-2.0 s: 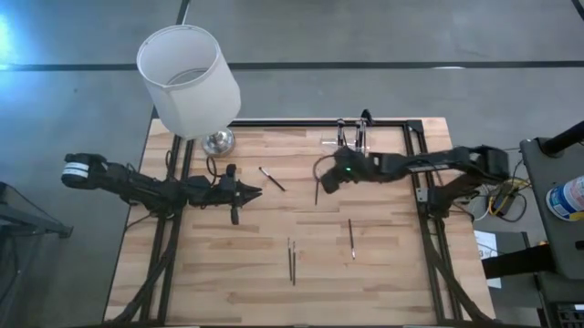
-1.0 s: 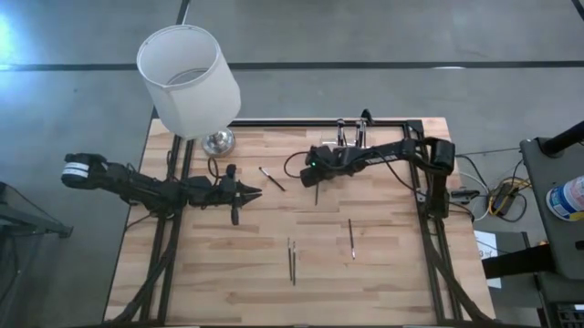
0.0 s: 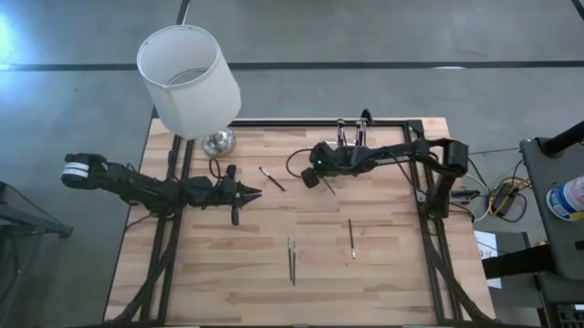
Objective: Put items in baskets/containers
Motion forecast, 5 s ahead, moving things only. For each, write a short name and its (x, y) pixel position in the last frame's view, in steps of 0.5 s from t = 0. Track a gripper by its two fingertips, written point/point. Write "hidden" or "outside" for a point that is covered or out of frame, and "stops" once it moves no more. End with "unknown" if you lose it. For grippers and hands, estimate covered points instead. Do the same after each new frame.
thin black makeup brush: (324, 180) (345, 155) (346, 139) (347, 128) (346, 137) stops
robot's right gripper: (314, 168)/(314, 167) (333, 151)/(333, 151) (356, 120)/(356, 120) (344, 115)/(344, 115) (341, 121)/(342, 121) (343, 119)/(346, 118) (327, 152)/(327, 152) (327, 205)/(327, 205) (355, 239)/(354, 234) (359, 250)/(354, 241) (352, 254)/(347, 244)

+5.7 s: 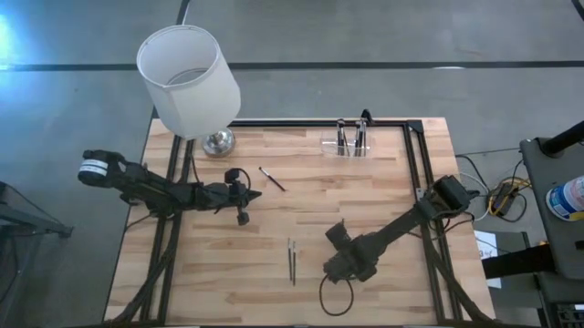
white-tipped makeup brush: (343, 239) (332, 238) (319, 235) hidden hidden hidden hidden hidden hidden (331, 132) (326, 131)
robot's right gripper: (347, 255)/(341, 247) (336, 253)/(332, 248) (330, 251)/(327, 247) (310, 242)/(305, 235) (299, 239)/(295, 233) (299, 239)/(296, 236) (296, 237)/(295, 236) (295, 230)/(295, 229) (311, 178)/(311, 177) (335, 116)/(335, 115) (324, 116)/(324, 116)

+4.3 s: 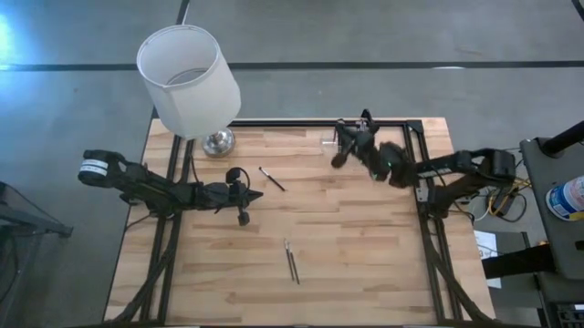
robot's right gripper: (335, 127)/(335, 127) (325, 114)/(325, 114) (326, 120)/(326, 120) (328, 122)/(332, 121) (319, 144)/(319, 143) (302, 212)/(303, 212) (291, 245)/(295, 240) (288, 251)/(291, 245) (281, 254)/(284, 248) stops

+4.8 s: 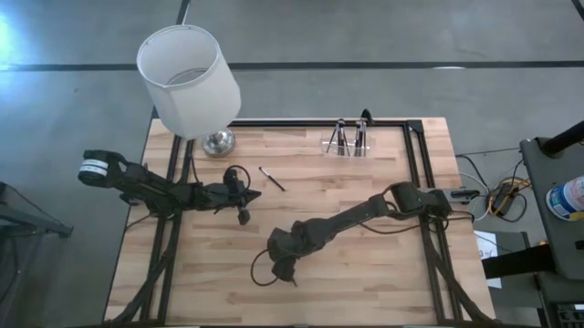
slim black and silver makeup brush: hidden hidden (306, 248) (305, 235) (305, 217) (309, 203) (315, 193) (319, 187) (321, 183) (323, 178) (331, 150)
robot's right gripper: (282, 257)/(285, 251) (287, 254)/(289, 248) (294, 248)/(295, 246) (295, 228)/(295, 228) (311, 194)/(311, 194) (298, 203)/(299, 199) (298, 191)/(300, 186) (304, 179)/(308, 172) (308, 180)/(310, 175) (309, 176)/(309, 175) (311, 154)/(312, 154)

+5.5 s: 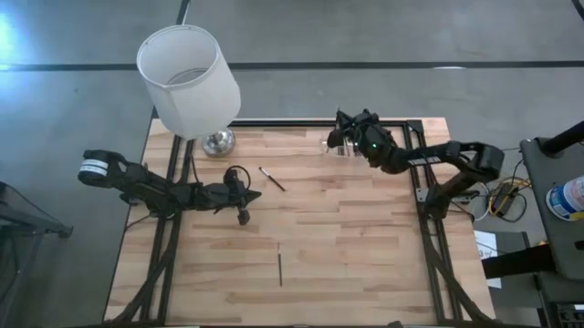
slim black and silver makeup brush: (339, 122) (334, 127) (330, 131) (329, 135) (327, 138) stops
robot's left gripper: (261, 194)/(261, 194) (261, 194)/(261, 194) (261, 194)/(261, 194) (261, 194)/(261, 194) (261, 194)/(261, 194) (261, 194)/(261, 194) (256, 188)/(256, 188) (254, 191)/(254, 191) (255, 190)/(255, 190) (256, 188)/(256, 189) (254, 179)/(256, 181)
robot's right gripper: (337, 114)/(337, 113) (328, 115)/(329, 115) (330, 121)/(331, 121) (330, 125)/(331, 125) (329, 127)/(333, 126) (325, 143)/(326, 143) (300, 183)/(300, 182) (279, 187)/(283, 181) (279, 188)/(281, 185) (281, 188)/(281, 187) (283, 183)/(283, 182)

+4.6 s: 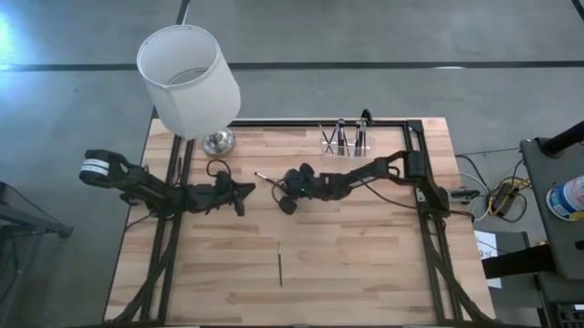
robot's right gripper: (281, 187)/(281, 187) (286, 184)/(286, 184) (282, 187)/(284, 182) (273, 187)/(275, 182) (273, 187)/(274, 187) (275, 190)/(275, 190) (281, 189)/(282, 189) (292, 201)/(293, 198) (310, 213)/(310, 209) stops

